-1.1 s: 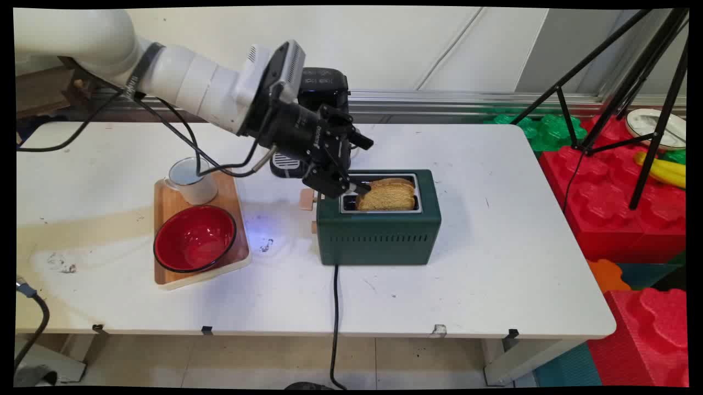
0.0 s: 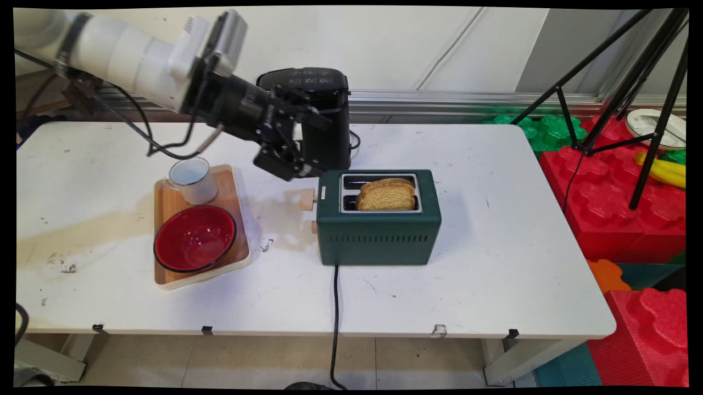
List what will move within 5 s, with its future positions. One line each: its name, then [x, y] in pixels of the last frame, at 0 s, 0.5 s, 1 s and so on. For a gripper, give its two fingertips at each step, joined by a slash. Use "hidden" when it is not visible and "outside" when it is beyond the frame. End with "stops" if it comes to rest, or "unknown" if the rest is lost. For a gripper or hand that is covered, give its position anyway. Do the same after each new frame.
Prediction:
beige toaster lever: [308, 199] [308, 199] [308, 199] [308, 199] [308, 199] [308, 199] [308, 199] [308, 201] [309, 205] [309, 211] [309, 215]
robot gripper: [320, 172]/[331, 125] [301, 176]/[310, 130] [282, 180]/[290, 134] [266, 183]/[272, 140] [284, 185]/[287, 161] [293, 188]/[295, 183] [299, 195]/[303, 190] [304, 200]/[307, 195] [307, 205]/[309, 200] [308, 210]/[311, 205] [309, 214]/[313, 209]

